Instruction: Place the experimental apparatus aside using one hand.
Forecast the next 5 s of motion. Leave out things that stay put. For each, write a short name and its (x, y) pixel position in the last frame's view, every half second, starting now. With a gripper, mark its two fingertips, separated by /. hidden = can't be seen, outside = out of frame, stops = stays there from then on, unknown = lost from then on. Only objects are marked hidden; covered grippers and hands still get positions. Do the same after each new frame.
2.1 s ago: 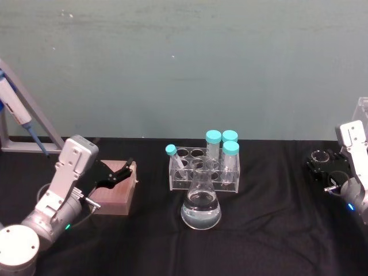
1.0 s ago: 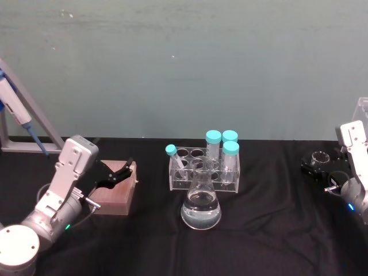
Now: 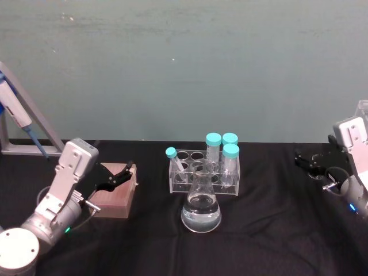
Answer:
robot's right gripper: (300, 151)/(332, 137) (287, 154)/(318, 136) (267, 173)/(293, 149) (243, 187)/(264, 159) (230, 192)/(248, 163) (221, 193)/(238, 163) (214, 194)/(230, 164) (210, 188)/(225, 159) (206, 187)/(221, 160) (202, 189)/(216, 162) (196, 193)/(209, 166)

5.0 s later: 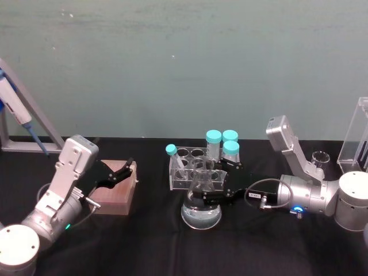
glass conical flask with clear liquid: (201, 197) (201, 197) (201, 197) (201, 197) (202, 197) (203, 197) (203, 196) (206, 192) (215, 192) (230, 193) (252, 192)
robot's right gripper: (196, 193)/(209, 166) (193, 192)/(206, 165) (192, 191)/(205, 165) (192, 190)/(205, 164) (192, 189)/(204, 165) (195, 183)/(201, 170) (195, 182)/(202, 170) (200, 178)/(207, 166) (207, 178)/(214, 165) (224, 177)/(231, 164) (248, 179)/(256, 167)

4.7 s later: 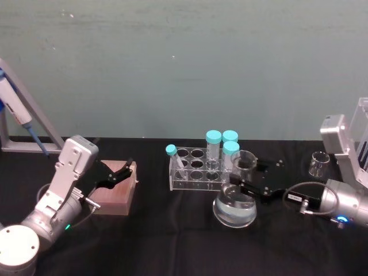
glass conical flask with clear liquid: (237, 193) (262, 191) (287, 182) (302, 179) (316, 178) (323, 180) (326, 182) stops
robot's right gripper: (233, 178)/(241, 165) (257, 175)/(266, 164) (284, 165)/(294, 155) (302, 157)/(314, 149) (312, 158)/(324, 150) (320, 159)/(333, 152) (322, 161)/(335, 155) (325, 160)/(337, 154) (324, 161)/(336, 154) (326, 162)/(338, 156) (325, 165)/(337, 159)

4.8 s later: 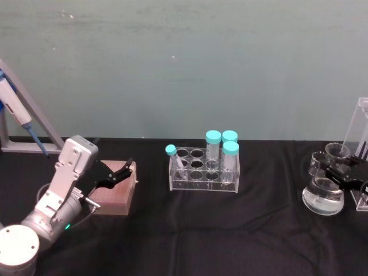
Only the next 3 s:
robot's right gripper: (325, 164)/(337, 158) (324, 165)/(337, 159) (322, 166)/(338, 158) (318, 169)/(345, 155) (321, 171)/(349, 156) (328, 178)/(358, 163) (322, 195)/(351, 177)

